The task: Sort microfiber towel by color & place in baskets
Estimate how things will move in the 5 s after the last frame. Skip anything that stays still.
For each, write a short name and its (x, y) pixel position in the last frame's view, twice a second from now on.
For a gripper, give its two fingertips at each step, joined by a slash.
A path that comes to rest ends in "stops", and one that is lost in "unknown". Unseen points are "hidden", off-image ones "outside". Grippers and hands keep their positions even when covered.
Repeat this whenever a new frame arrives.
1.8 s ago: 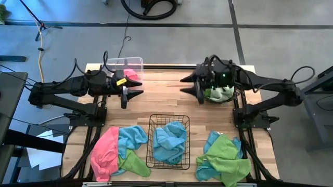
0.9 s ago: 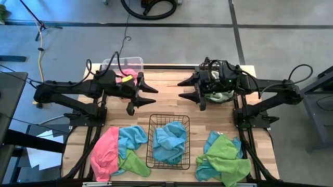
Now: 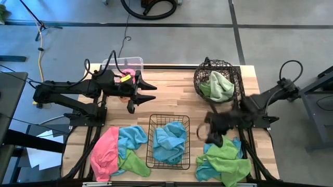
green towel: (226, 160) (226, 160) (226, 160) (226, 161) (221, 155) (197, 123) (173, 108) (172, 104) (171, 100) (173, 97) (183, 86)
robot's left gripper: (157, 89)/(156, 97) (157, 90)/(156, 97) (157, 90)/(156, 97) (157, 90)/(156, 97) (157, 90)/(156, 97) (157, 89)/(156, 96) (157, 89)/(155, 96) (153, 82)/(153, 90) (153, 81)/(153, 90) (153, 81)/(153, 90) (153, 79)/(153, 87)
robot's right gripper: (206, 143)/(209, 136) (215, 157)/(222, 152) (212, 161)/(218, 156) (214, 158)/(215, 158) (217, 142)/(217, 142) (202, 122)/(202, 122) (180, 105)/(180, 105) (176, 91)/(176, 91) (175, 86)/(175, 86) (175, 89)/(175, 89) (187, 72)/(187, 72)

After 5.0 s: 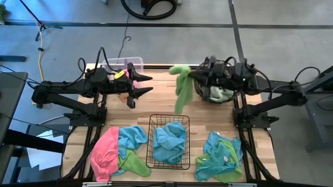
green towel: (183, 86) (215, 54) (213, 74) (212, 83) (213, 83) (214, 82) (214, 81) stops
robot's left gripper: (153, 79)/(153, 87) (152, 76)/(153, 85) (152, 76)/(153, 84) (152, 76)/(153, 84) (152, 75)/(153, 83) (152, 75)/(153, 83) (152, 75)/(153, 83) (153, 79)/(154, 87) (153, 80)/(153, 87) (152, 79)/(153, 87) (153, 88)/(152, 96)
robot's right gripper: (187, 72)/(187, 72) (218, 45)/(218, 45) (215, 76)/(215, 76) (215, 87)/(215, 87) (213, 92)/(214, 92) (214, 82)/(218, 80) (211, 71)/(216, 70) (200, 101)/(202, 97) (185, 94)/(186, 86) (183, 91)/(184, 84) (186, 105)/(186, 98)

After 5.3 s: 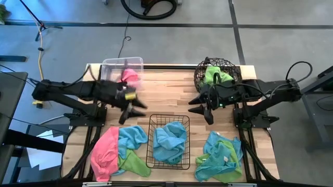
light blue towel: (130, 140) (130, 140) (130, 140) (130, 140) (128, 137) (130, 116) (142, 97) (157, 116) (162, 123) (169, 126) (170, 137)
robot's left gripper: (147, 109)/(146, 116) (124, 131)/(123, 138) (131, 128)/(129, 134) (131, 126)/(130, 132) (129, 130)/(129, 130) (124, 100)/(124, 100) (129, 83)/(129, 83) (150, 96)/(150, 96) (161, 107)/(161, 107) (165, 112)/(165, 112) (169, 124)/(169, 124)
robot's right gripper: (189, 110)/(189, 104) (187, 109)/(188, 103) (183, 112)/(184, 106) (182, 113)/(183, 107) (182, 112)/(183, 106) (182, 112)/(183, 106) (186, 107)/(187, 100) (195, 98)/(196, 91) stops

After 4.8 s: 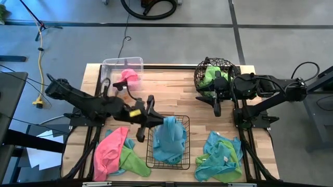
robot's left gripper: (169, 121)/(169, 121) (170, 131)/(170, 131) (170, 134)/(170, 135) (165, 130)/(164, 137) (168, 130)/(166, 134) (173, 138)/(173, 138) (172, 134)/(172, 134) (161, 117)/(161, 117) (153, 112)/(153, 112) stops
robot's right gripper: (196, 98)/(197, 91) (196, 98)/(197, 91) (196, 97)/(197, 90) (196, 97)/(197, 90) (196, 96)/(197, 89) (196, 97)/(197, 90) (196, 97)/(198, 90) (199, 104)/(199, 98) (223, 126)/(227, 121) (221, 150)/(226, 147) (221, 148)/(226, 145)

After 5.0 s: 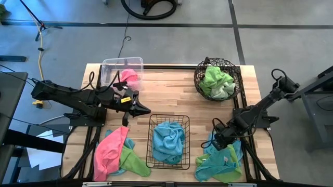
teal towel: (215, 163) (215, 162) (206, 147) (191, 122) (176, 107) (174, 104) (168, 124) (167, 141) (168, 144) stops
robot's left gripper: (151, 112)/(151, 112) (151, 111)/(151, 111) (151, 108)/(151, 108) (145, 96)/(145, 96) (140, 89)/(140, 89) (142, 93)/(142, 93) (142, 92)/(142, 92) (143, 90)/(143, 90) (143, 90)/(143, 90) (143, 89)/(143, 89) (142, 87)/(142, 87)
robot's right gripper: (221, 148)/(226, 145) (221, 149)/(223, 147) (217, 150)/(217, 150) (202, 122)/(202, 122) (179, 103)/(179, 103) (174, 98)/(174, 98) (173, 118)/(173, 118) (166, 132)/(166, 132) (174, 139)/(174, 139) (175, 139)/(175, 138) (178, 137)/(176, 126)

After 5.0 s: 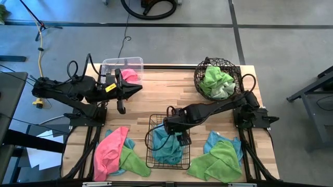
green towel: (218, 163) (218, 163) (218, 163) (218, 163) (218, 163) (218, 163) (216, 162) (208, 153) (190, 128) (176, 107) (176, 104)
robot's right gripper: (178, 137)/(176, 126) (187, 136)/(185, 124) (204, 158)/(204, 147) (203, 168)/(202, 156) (203, 168)/(202, 157) (203, 165)/(202, 159) (203, 162)/(203, 161) (205, 144)/(205, 144) (190, 125)/(190, 125) (183, 92)/(183, 92) (180, 92)/(180, 92)

